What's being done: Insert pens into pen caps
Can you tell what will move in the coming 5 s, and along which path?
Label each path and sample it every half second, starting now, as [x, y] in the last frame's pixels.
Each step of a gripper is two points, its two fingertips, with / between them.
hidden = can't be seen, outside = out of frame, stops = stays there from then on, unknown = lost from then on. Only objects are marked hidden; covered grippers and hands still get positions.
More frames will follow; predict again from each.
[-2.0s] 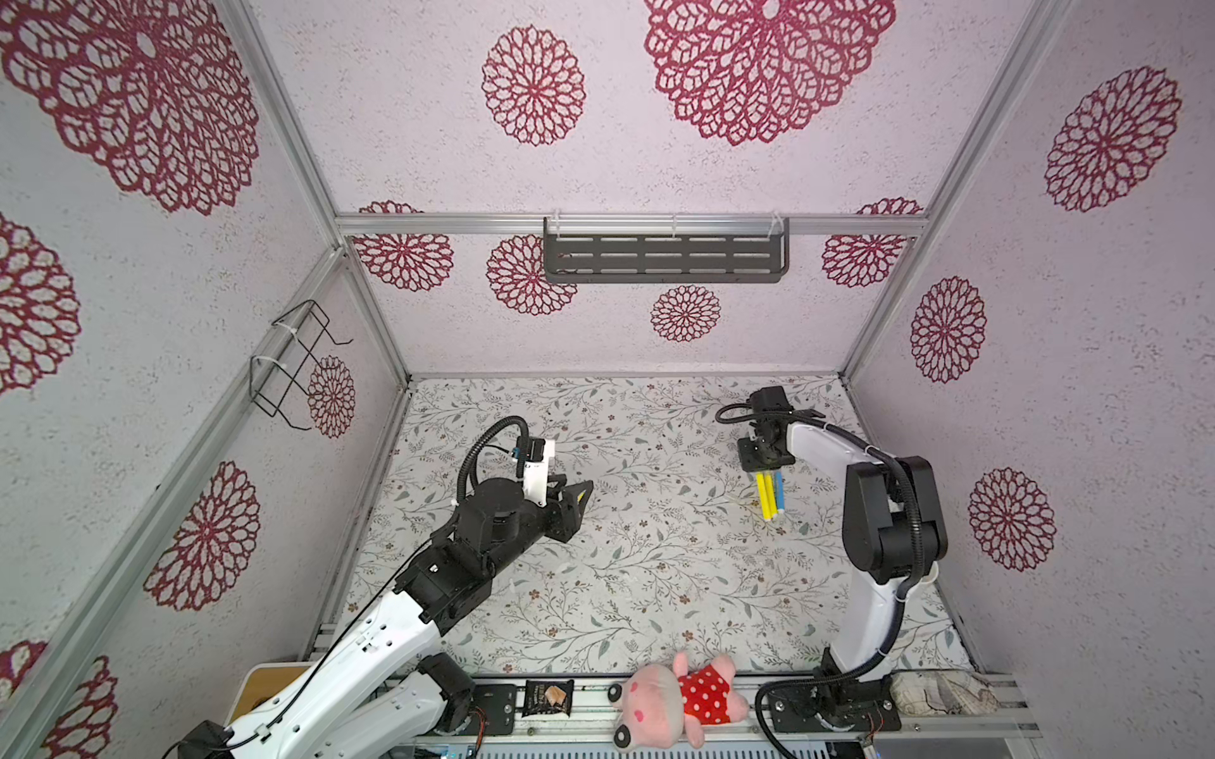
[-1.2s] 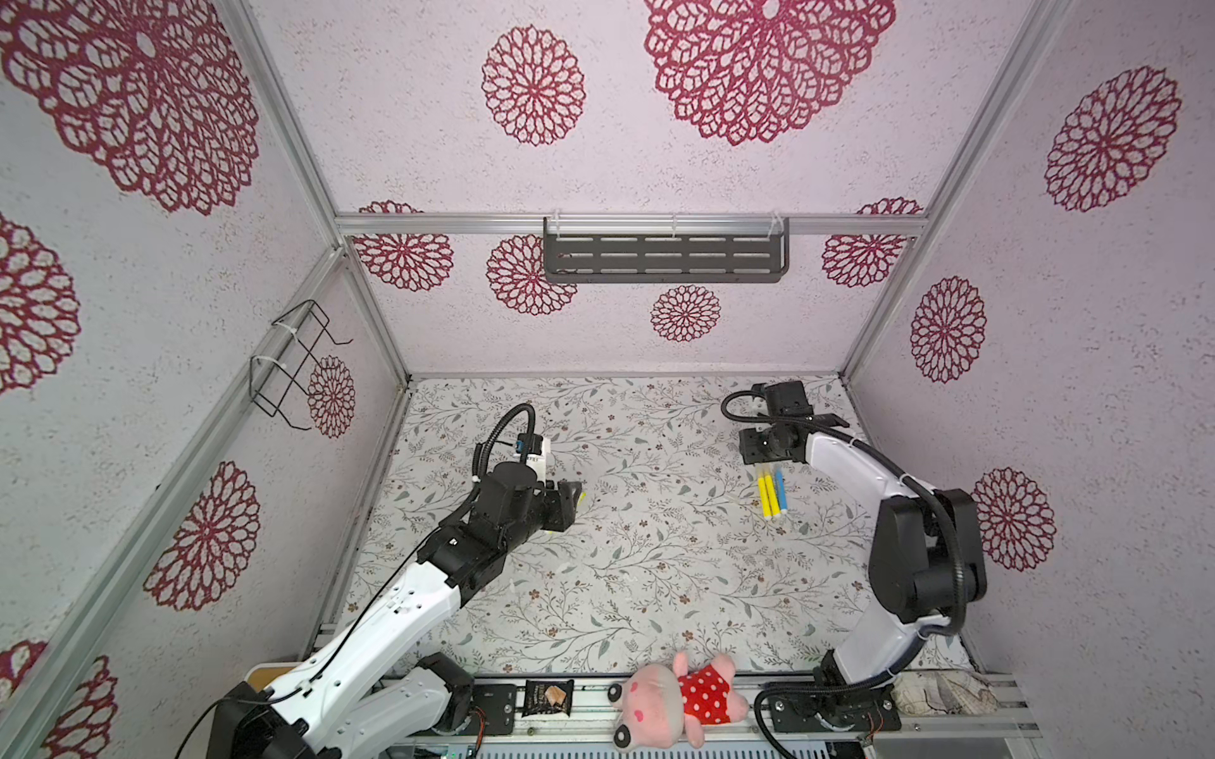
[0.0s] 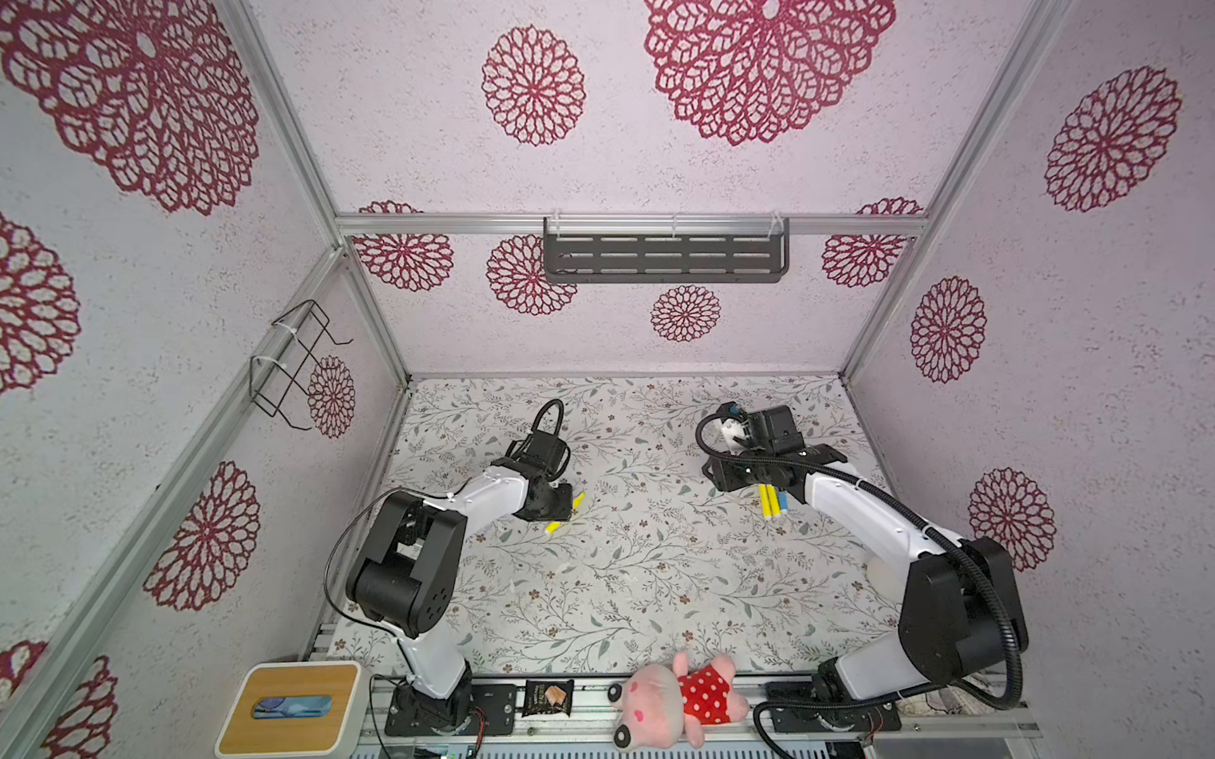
yellow highlighter pen: [566, 512] [566, 512] [568, 514] [594, 488] [621, 476] [631, 481] [636, 481] [635, 478] [631, 472] [628, 479] [627, 485]
robot's left gripper: [547, 512]/[567, 511] [552, 521]/[566, 521] [561, 521]/[567, 522] [591, 497]/[596, 498] [618, 488]/[623, 490] [629, 493]/[634, 496] stops
robot's right gripper: [704, 470]/[724, 464] [704, 468]/[724, 462] [703, 463]/[723, 457] [667, 486]/[684, 476] [643, 490]/[653, 475] [631, 485]/[639, 472] [626, 479]/[629, 474] [626, 475]/[628, 472] [624, 469]/[625, 466] [619, 479]/[620, 476] [617, 482]/[618, 479]

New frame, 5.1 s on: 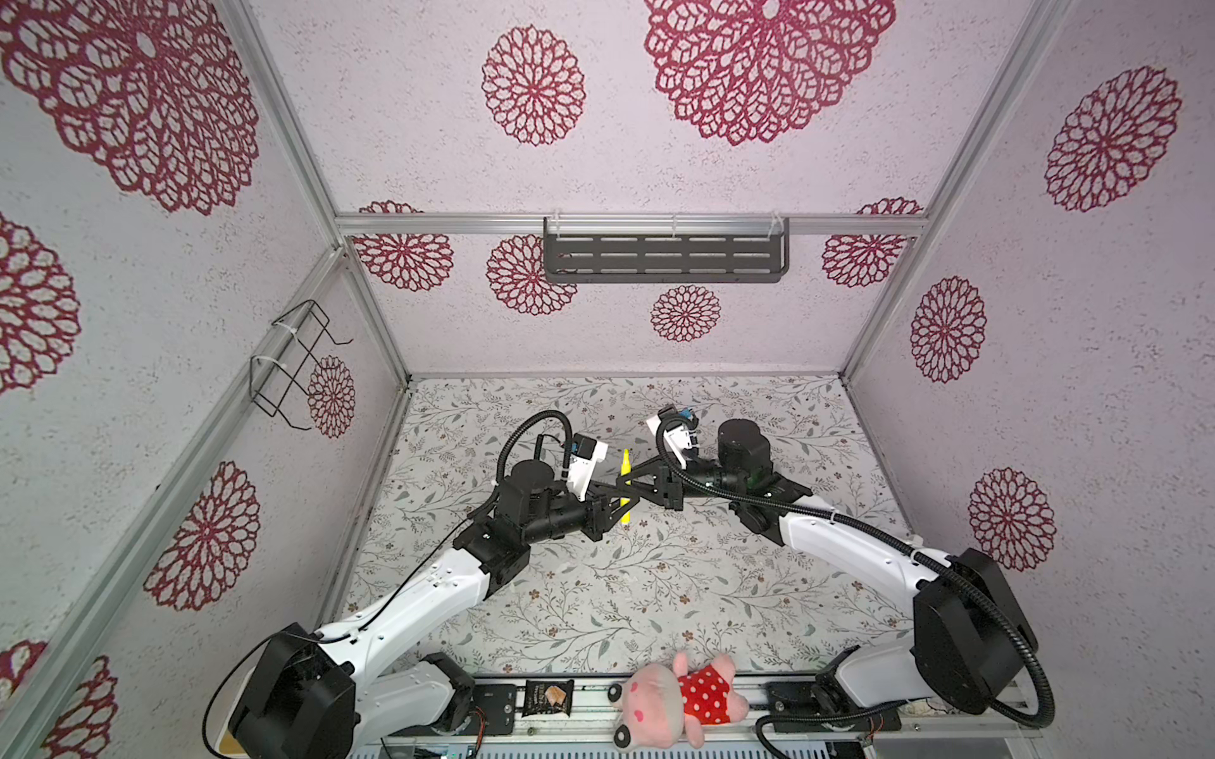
yellow highlighter pen: [626, 486] [615, 491] [606, 493] stops
clear pen cap: [716, 510] [716, 510] [716, 510] [716, 510] [716, 510] [716, 510] [716, 510] [717, 509] [720, 505] [715, 493] [710, 481]
robot's left gripper: [632, 494]/[637, 497] [622, 497]/[627, 500] [611, 499]/[616, 501] [607, 509]/[612, 511] stops
robot's right gripper: [617, 483]/[618, 479] [630, 484]/[641, 468] [708, 445]/[733, 444] [718, 479]/[739, 476] [716, 490]/[740, 484] [719, 495]/[743, 490] [716, 502]/[738, 498] [714, 507]/[734, 503] [718, 501]/[736, 499] [721, 502]/[730, 500] [715, 498]/[720, 497]

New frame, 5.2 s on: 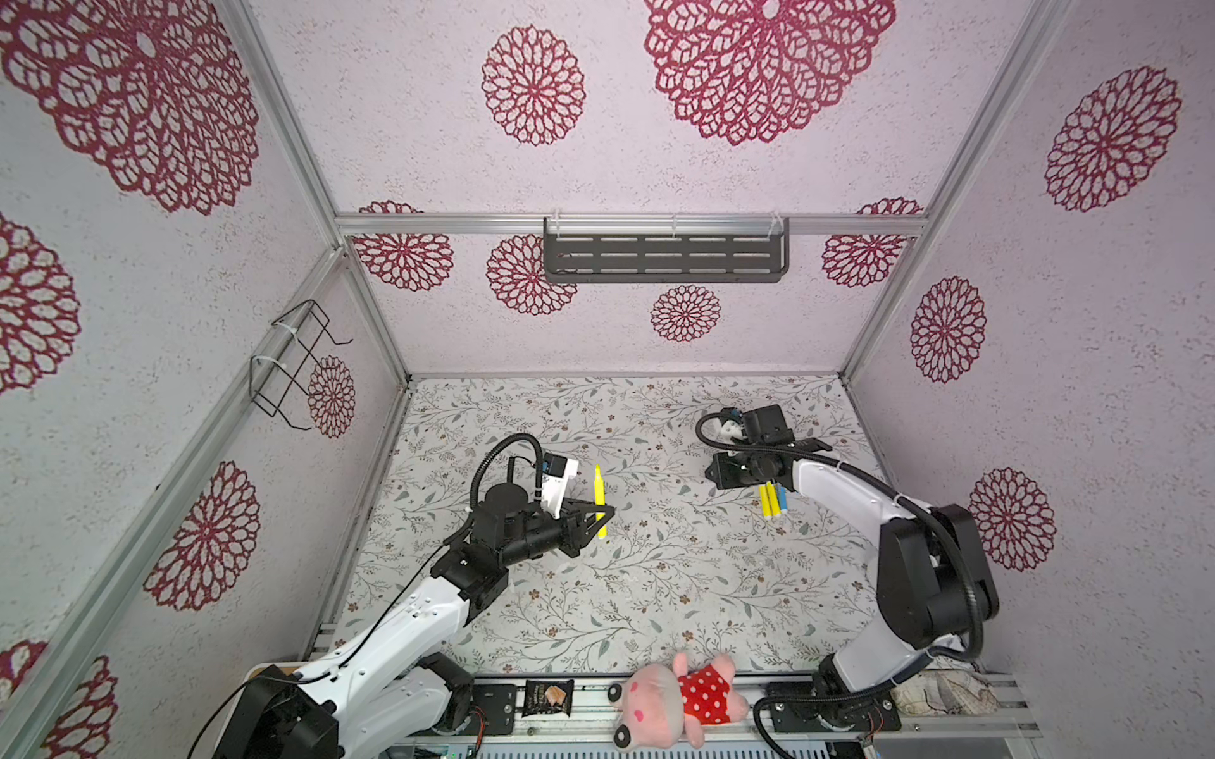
yellow highlighter pen: [600, 501] [629, 500] [659, 496] [668, 490] [668, 490] [668, 490] [668, 490] [667, 491] [664, 494] [660, 497] [656, 500]
clear pen cap: [708, 476] [696, 429] [692, 420] [683, 421] [672, 431] [668, 438] [668, 442] [667, 451] [664, 458] stops
robot's left gripper: [608, 509]/[612, 511] [638, 511]/[643, 513] [667, 506]/[672, 509] [675, 498]/[680, 502] [676, 499]/[680, 502] [676, 499]/[680, 502] [675, 497]/[679, 500] [674, 498]/[679, 501] [671, 497]/[676, 500] [662, 501]/[666, 504] [661, 502]/[666, 505]
robot's right gripper: [707, 474]/[713, 473] [696, 422]/[700, 421] [692, 419]/[694, 418] [684, 424]/[686, 422] [673, 432]/[674, 430] [668, 439]/[669, 437] [669, 443]/[671, 441] [668, 450]/[670, 447] [662, 457]/[664, 455] [655, 464]/[657, 461] [654, 465]/[655, 462]

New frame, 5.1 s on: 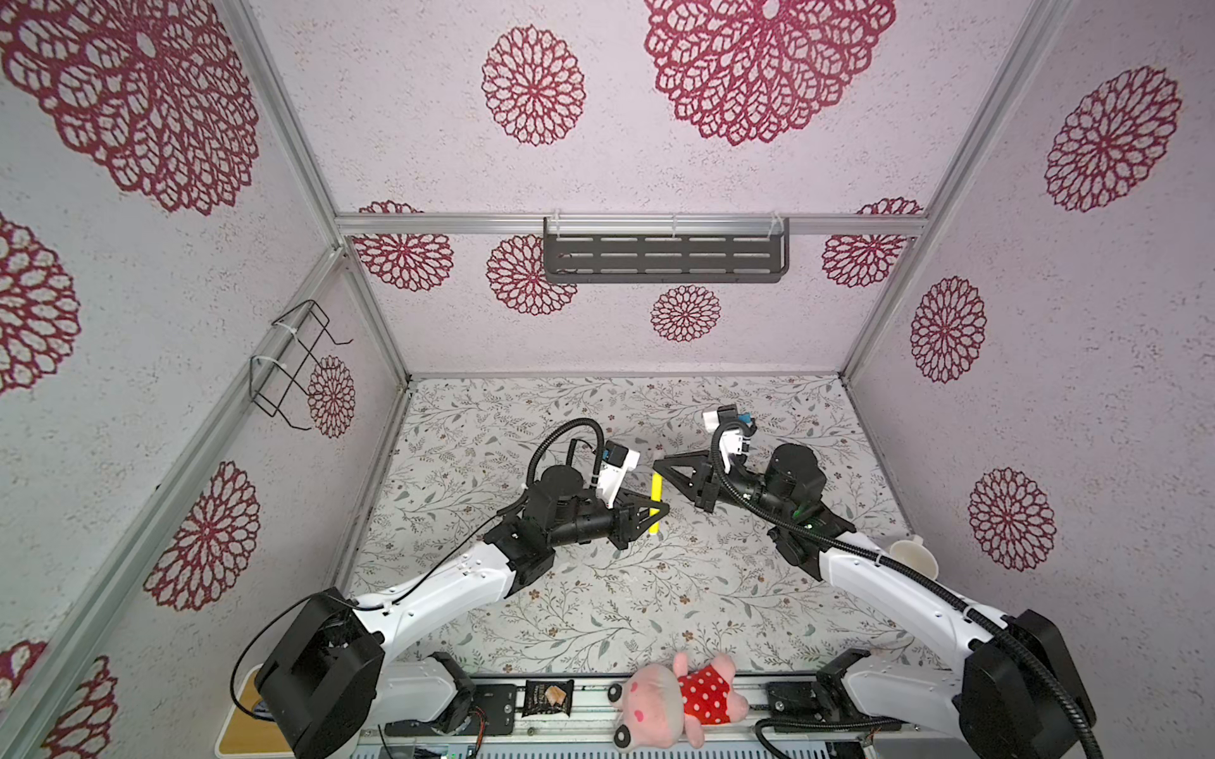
robot's right gripper: [654, 465]/[656, 462] [652, 488]/[658, 475] [674, 441]/[682, 429] [658, 447]/[665, 436] [651, 447]/[656, 438] [646, 447]/[650, 440] [647, 445]/[650, 441] [650, 454]/[652, 450] [649, 465]/[652, 461] stops

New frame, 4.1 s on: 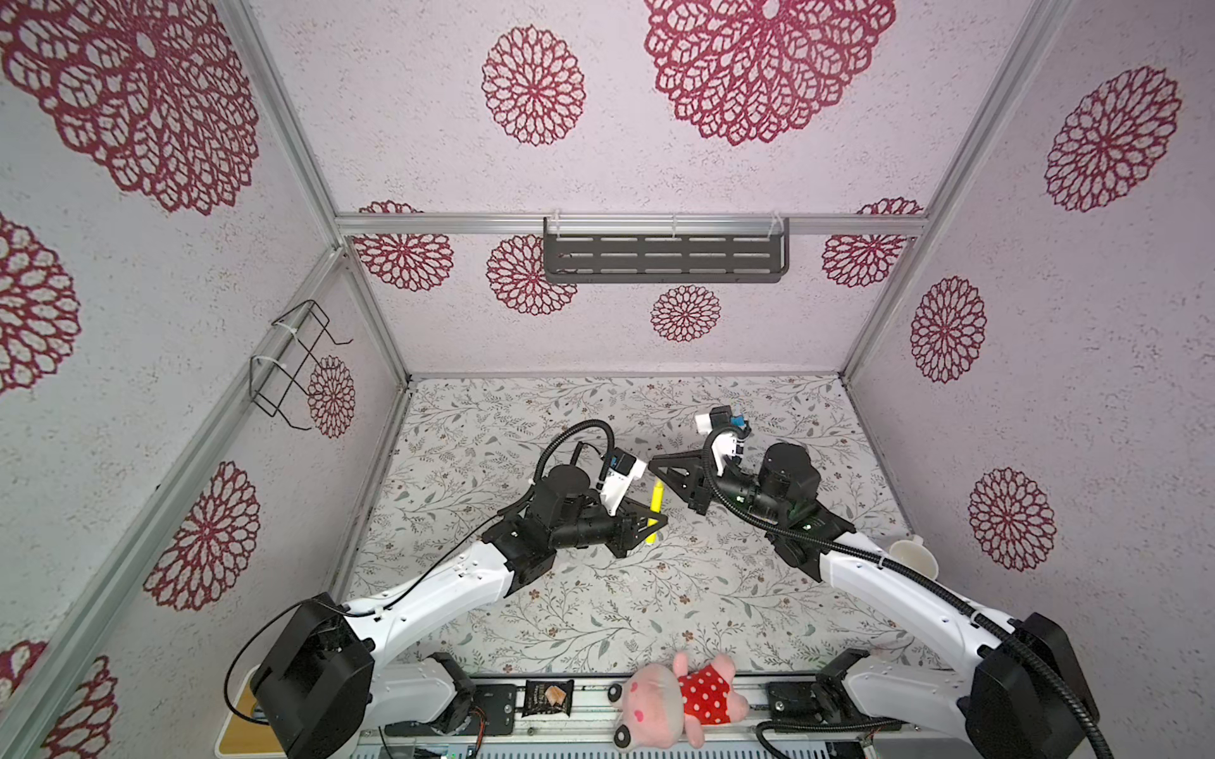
yellow highlighter pen: [655, 509] [650, 498] [645, 487] [649, 478] [670, 474] [685, 474] [690, 468] [694, 453] [708, 444] [727, 456] [735, 482]
clear pen cap: [659, 474] [652, 463] [646, 451] [651, 442] [673, 439] [689, 440] [695, 434] [700, 420] [713, 413] hidden hidden
robot's left gripper: [659, 512]/[664, 516] [656, 512]/[661, 516] [656, 513]/[661, 516] [652, 492]/[657, 495] [679, 480]/[685, 483] [692, 478]/[697, 482] [694, 481]/[699, 484] [684, 476]/[700, 485] [653, 467]/[671, 478] [636, 470]/[655, 480] [631, 471]/[650, 481]
robot's right gripper: [648, 467]/[651, 464] [643, 470]/[647, 466] [644, 467]/[648, 463] [661, 460]/[682, 444] [694, 450]/[717, 437] [688, 456]/[707, 449] [684, 455]/[690, 453] [690, 444]/[694, 443] [704, 421]/[710, 421] [725, 435]/[732, 435] [731, 464]/[738, 464]

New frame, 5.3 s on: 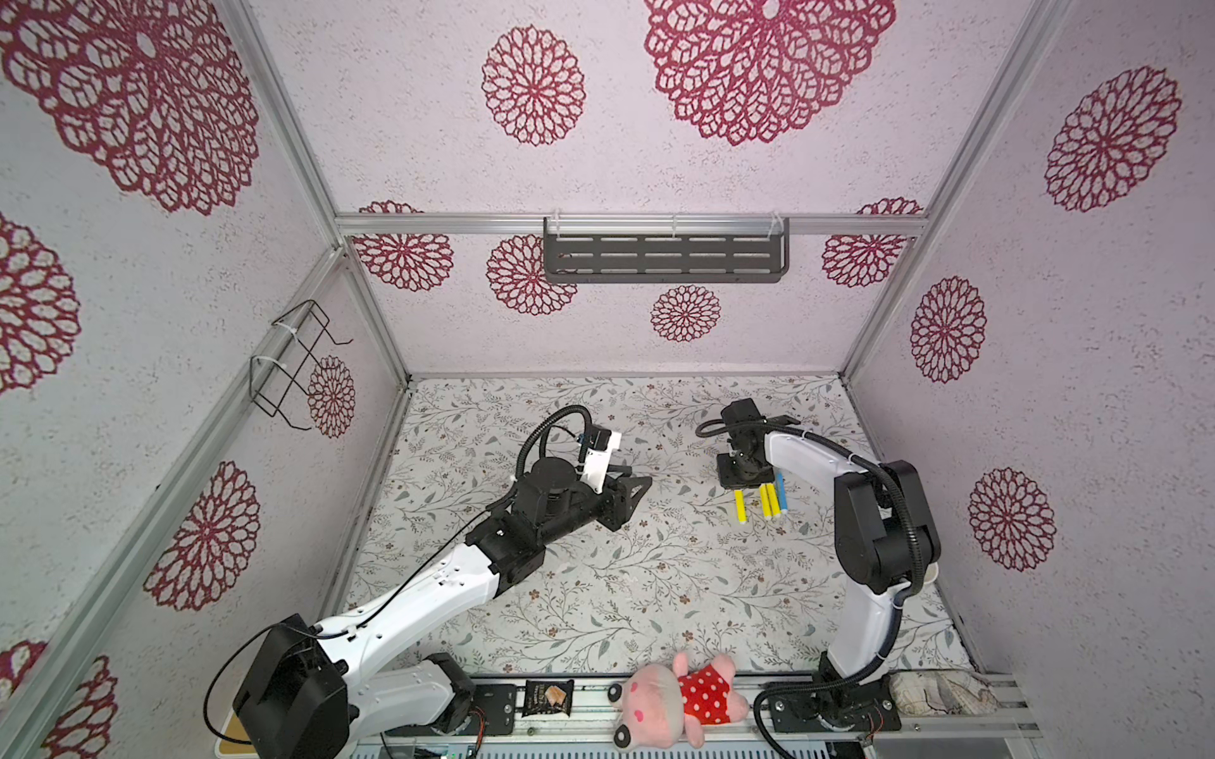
robot's left gripper: [631, 470]/[650, 481] [630, 470]/[649, 480] [627, 467]/[646, 478] [607, 463]/[628, 473] [540, 459]/[570, 460] [491, 453]/[526, 448] [452, 462]/[501, 453] [427, 481]/[488, 467] [411, 497]/[470, 479] [405, 515]/[461, 494] [400, 528]/[454, 506]
robot's right gripper: [734, 482]/[741, 482] [741, 484]/[748, 484] [739, 482]/[756, 480] [736, 470]/[762, 468] [730, 441]/[756, 441] [744, 424]/[771, 423] [774, 432]/[808, 433] [780, 455]/[836, 460] [793, 487]/[847, 499] [797, 503]/[851, 516] [800, 510]/[854, 525]

